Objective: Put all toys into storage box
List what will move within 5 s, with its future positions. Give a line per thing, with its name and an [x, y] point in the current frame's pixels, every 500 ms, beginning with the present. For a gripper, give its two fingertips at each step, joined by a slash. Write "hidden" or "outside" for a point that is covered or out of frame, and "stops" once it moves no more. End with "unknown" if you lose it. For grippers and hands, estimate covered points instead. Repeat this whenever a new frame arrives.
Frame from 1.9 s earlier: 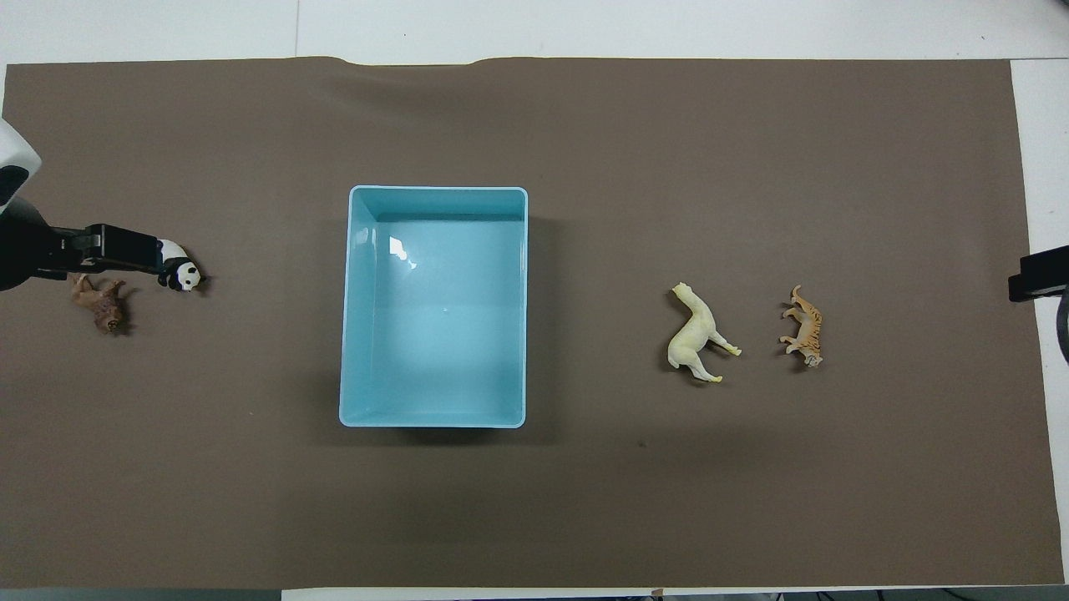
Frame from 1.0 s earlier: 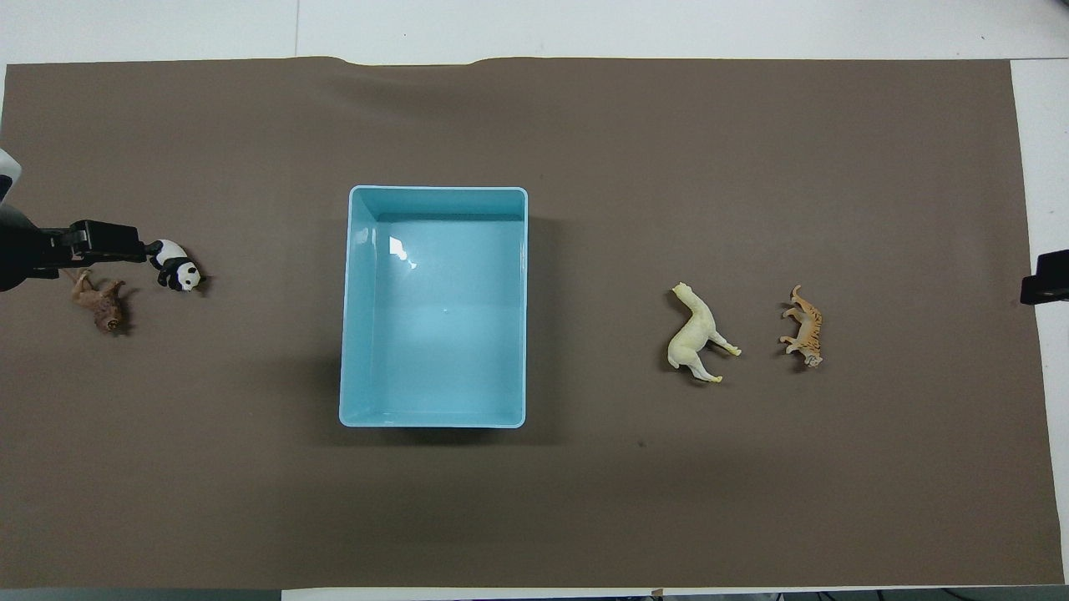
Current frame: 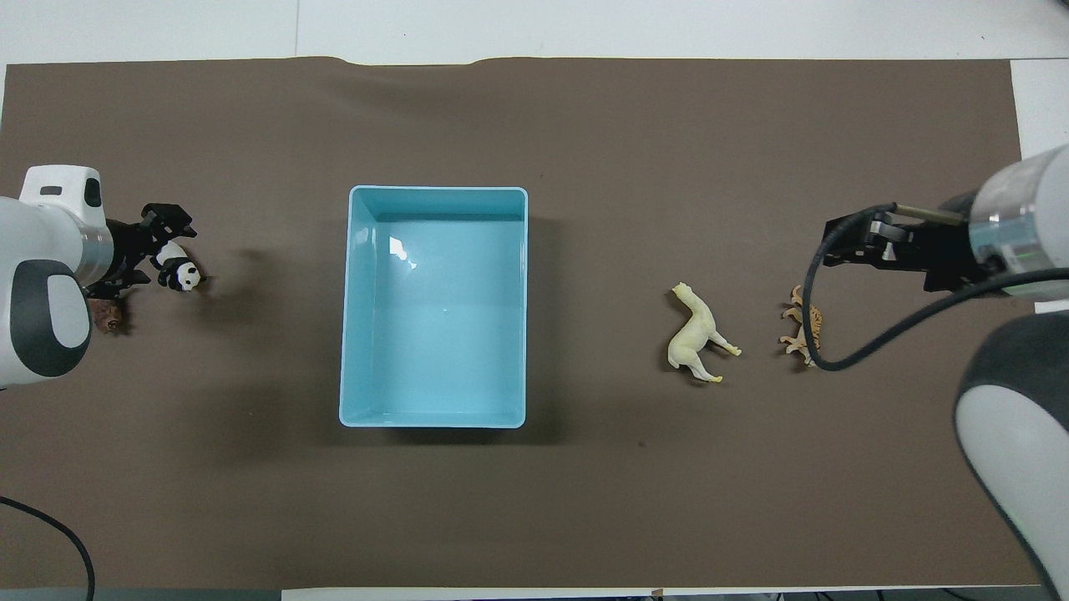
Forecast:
toy panda: [175, 267] [175, 267] [177, 266] [186, 243] [293, 231] [446, 257] [473, 269] [473, 269] [473, 269] [473, 269] hidden
cream toy llama: [698, 336] [698, 336] [698, 336] [698, 336] [698, 336] [694, 336] [679, 336] [670, 337] [655, 322] [555, 302] [424, 327]
robot's left gripper: [196, 233]/[159, 280] [207, 241]/[172, 287] [201, 261]/[188, 278] [209, 218]/[195, 238] [416, 222]/[404, 245] [393, 216]/[364, 275] [130, 225]/[72, 268] [89, 277]/[36, 315] [114, 298]/[60, 330] [128, 313]/[75, 340] [125, 312]/[99, 325]
robot's right gripper: [863, 259]/[780, 236] [717, 285]/[658, 258] [717, 329]/[662, 301] [727, 336]/[674, 307] [726, 329]/[675, 300] [713, 331]/[665, 301] [699, 345]/[650, 316] [691, 329]/[669, 315] [699, 313]/[674, 299] [572, 279]/[542, 261] [457, 310]/[430, 296]

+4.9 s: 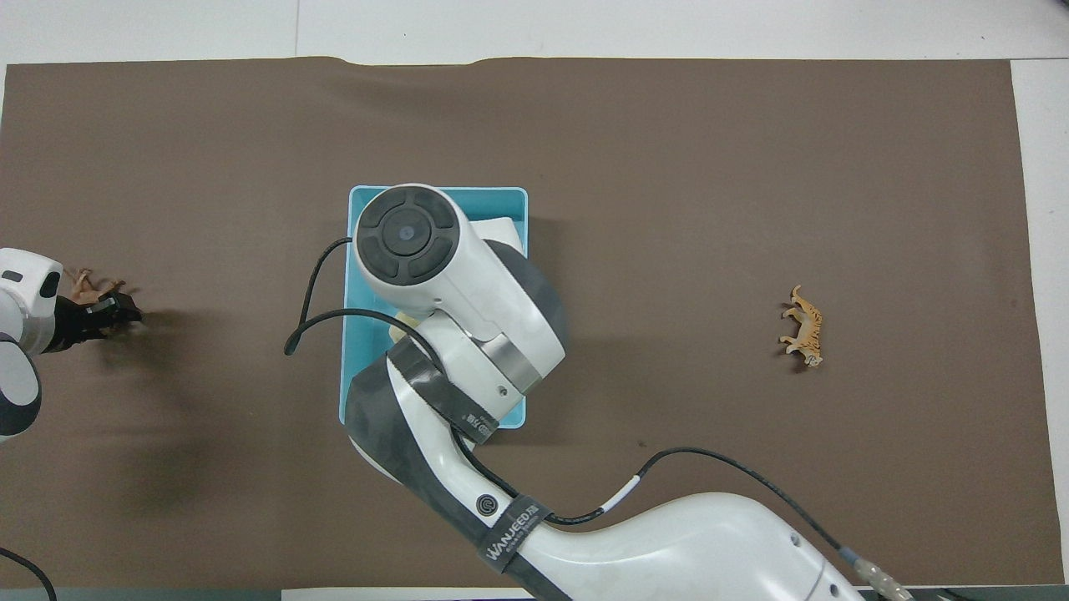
brown toy lion: [102, 304] [95, 295] [117, 272] [239, 215] [389, 257] [407, 268] stops
cream toy llama: [424, 327] hidden hidden [463, 331] stops
orange toy tiger: [805, 327] [805, 327] [805, 327] hidden [805, 327] [805, 327] [805, 327] [805, 327] [803, 325] [685, 313] [516, 297]
robot's left gripper: [129, 311]/[95, 328] [119, 306]/[97, 317] [163, 240]/[141, 256] [385, 224]/[368, 247] [418, 239]/[388, 280] [321, 188]/[283, 245] [135, 233]/[60, 274] [114, 271]/[26, 290] [115, 284]/[27, 292] [123, 279]/[36, 286] [122, 272]/[34, 278]
robot's right gripper: [462, 305]/[435, 290] [476, 313]/[423, 282] [634, 247]/[563, 218] [787, 225]/[716, 221] [834, 301]/[773, 305] [849, 302]/[789, 305] [834, 308]/[776, 309] [822, 311]/[774, 311] [811, 312]/[777, 312] [703, 254]/[661, 247] [476, 292]/[439, 278]

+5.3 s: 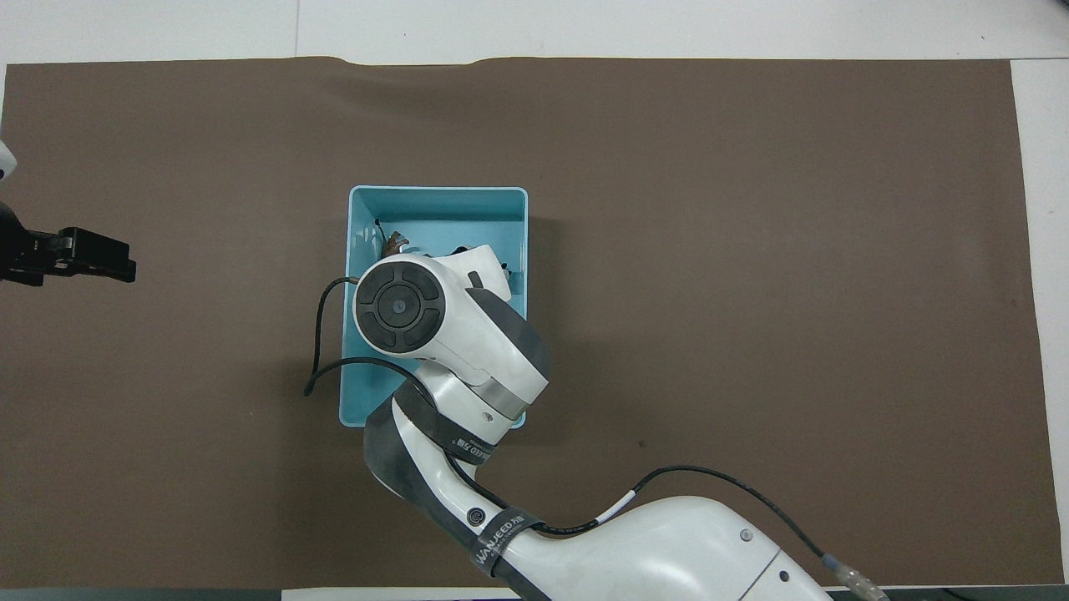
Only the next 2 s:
robot's right gripper: [464, 315]/[423, 297] [591, 230]/[523, 201] [908, 152]/[818, 154] outside/[970, 228] outside/[977, 276]

